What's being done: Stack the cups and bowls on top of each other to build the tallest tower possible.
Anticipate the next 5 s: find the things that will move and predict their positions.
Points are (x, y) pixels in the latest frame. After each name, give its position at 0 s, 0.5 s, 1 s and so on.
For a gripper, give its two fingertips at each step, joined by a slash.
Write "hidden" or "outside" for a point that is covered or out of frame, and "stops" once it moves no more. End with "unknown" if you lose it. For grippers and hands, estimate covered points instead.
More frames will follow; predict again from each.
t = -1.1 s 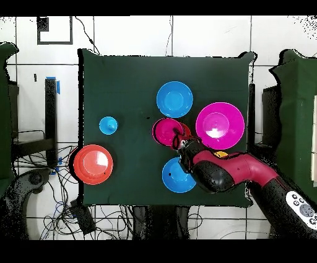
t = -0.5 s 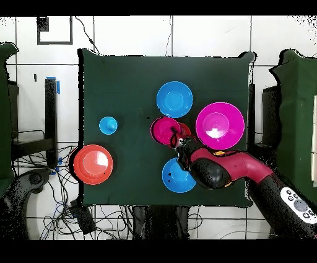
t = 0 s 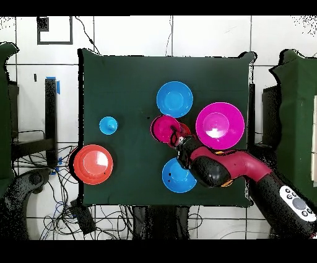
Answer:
small pink bowl: (165, 129) (170, 128) (173, 126) (175, 126) (175, 128) (176, 126) (177, 125) (182, 128) (191, 139) (193, 153) (190, 161)
blue bowl: (180, 175) (180, 175) (180, 175) (180, 175) (180, 175) (180, 175) (180, 175) (180, 175) (180, 175) (178, 178) (175, 182)
gripper: (174, 126)/(174, 126) (178, 125)/(178, 125) (183, 123)/(183, 123) (184, 123)/(184, 123) (183, 127)/(183, 127) (183, 128)/(183, 128) (184, 125)/(184, 125) (189, 132)/(189, 132) (199, 141)/(199, 141) (203, 160)/(203, 160) (199, 166)/(199, 166)

